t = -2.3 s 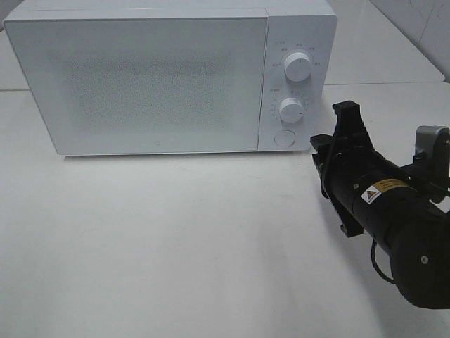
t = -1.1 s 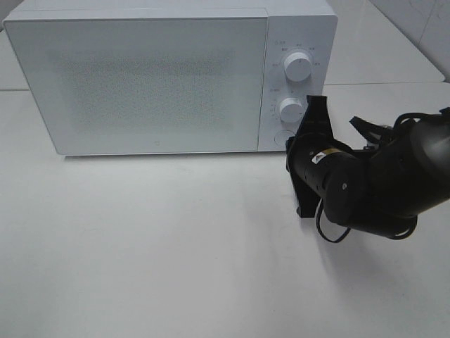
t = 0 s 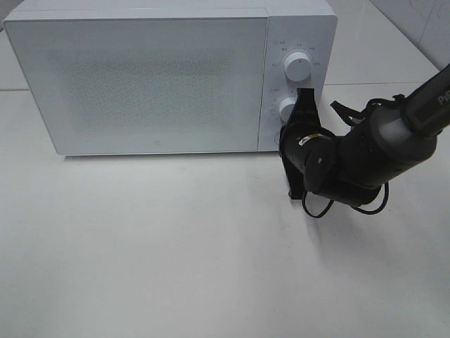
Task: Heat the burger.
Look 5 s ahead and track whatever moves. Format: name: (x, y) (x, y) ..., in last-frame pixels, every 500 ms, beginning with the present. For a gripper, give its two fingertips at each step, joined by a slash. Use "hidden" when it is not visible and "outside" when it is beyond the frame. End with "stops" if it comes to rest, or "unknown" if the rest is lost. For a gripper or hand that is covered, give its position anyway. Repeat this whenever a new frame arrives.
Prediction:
white microwave door: (146, 87) (146, 87) (138, 100) (120, 126) (85, 151) (79, 155) stops
right gripper: (285, 134)/(285, 140) (284, 135)/(284, 141) (281, 135)/(281, 141) (281, 134)/(281, 140) (281, 135)/(281, 140) (282, 138)/(282, 143) (281, 149)/(282, 155) (273, 148)/(280, 165) (249, 141)/(267, 181) (248, 165)/(268, 197) (268, 154)/(288, 196)

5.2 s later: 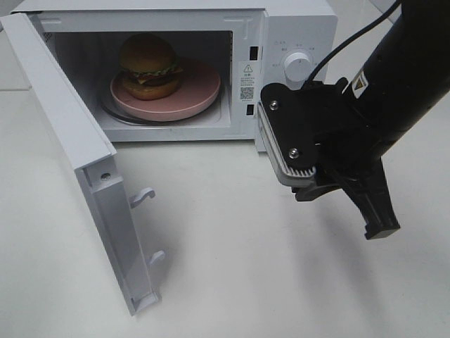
burger: (149, 67) (149, 67) (149, 67) (149, 67) (149, 67) (149, 67) (149, 67) (149, 67) (149, 65) (153, 64) (158, 65)
right gripper: (278, 149)/(297, 195) (295, 142)/(319, 196) (263, 130)/(285, 180) (228, 118)/(249, 162) (197, 104)/(215, 144) (184, 96)/(196, 134) (181, 94)/(189, 132) (178, 92)/(182, 130) (179, 97)/(180, 123) (177, 106)/(179, 118) (174, 112)/(176, 121)

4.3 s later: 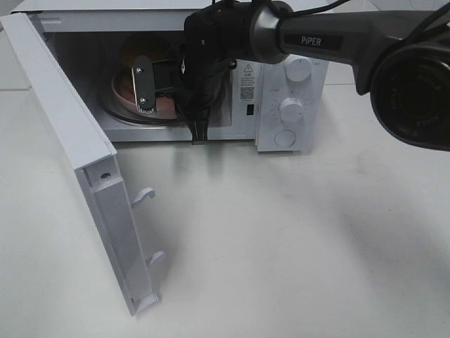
pink plate: (167, 87) (171, 88) (170, 94) (169, 99) (167, 103) (176, 111) (212, 132) (244, 140) (279, 160) (327, 175) (369, 182)
burger: (150, 64) (159, 63) (157, 68) (154, 73) (152, 76) (157, 83) (193, 102) (222, 105) (254, 122) (297, 133) (337, 134)
right gripper: (180, 103)/(181, 117) (173, 110)/(174, 119) (176, 115)/(178, 125) (182, 121)/(184, 131) (191, 127)/(193, 137) (210, 139)/(211, 149) (255, 158)/(257, 168) (290, 175)/(292, 187) (318, 211)/(324, 222) (366, 232)/(373, 246) (406, 241)/(412, 257)

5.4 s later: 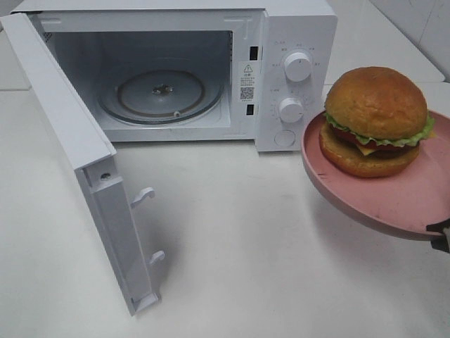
pink plate: (403, 170) (437, 149) hidden hidden hidden hidden hidden hidden hidden hidden hidden
burger: (375, 123) (429, 103) hidden hidden hidden hidden hidden hidden hidden hidden hidden
right gripper: (426, 227)/(431, 244) outside outside outside outside outside outside (449, 211)/(449, 225) (444, 220)/(448, 233) (438, 231)/(440, 244) (431, 242)/(432, 255)

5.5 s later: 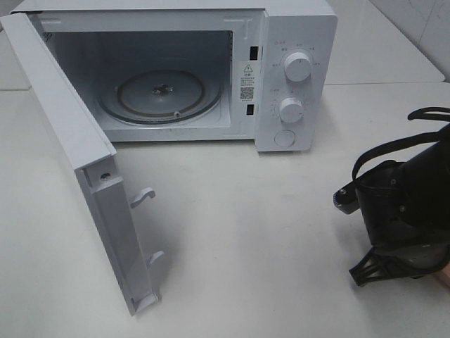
right gripper: (425, 254)/(424, 266) (424, 256)/(420, 273) (418, 240)/(402, 273) (408, 226)/(393, 257) (399, 215)/(385, 244) outside outside outside outside outside outside

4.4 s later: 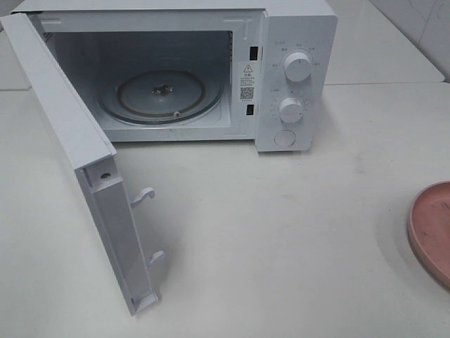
white microwave door: (79, 155) (79, 155) (79, 155) (79, 155) (79, 155) (79, 155) (79, 155) (79, 155) (92, 147) (124, 124) (141, 100)
left gripper: outside outside outside outside outside outside outside outside (39, 118)/(49, 159) (96, 106)/(117, 139) (144, 84)/(181, 108)

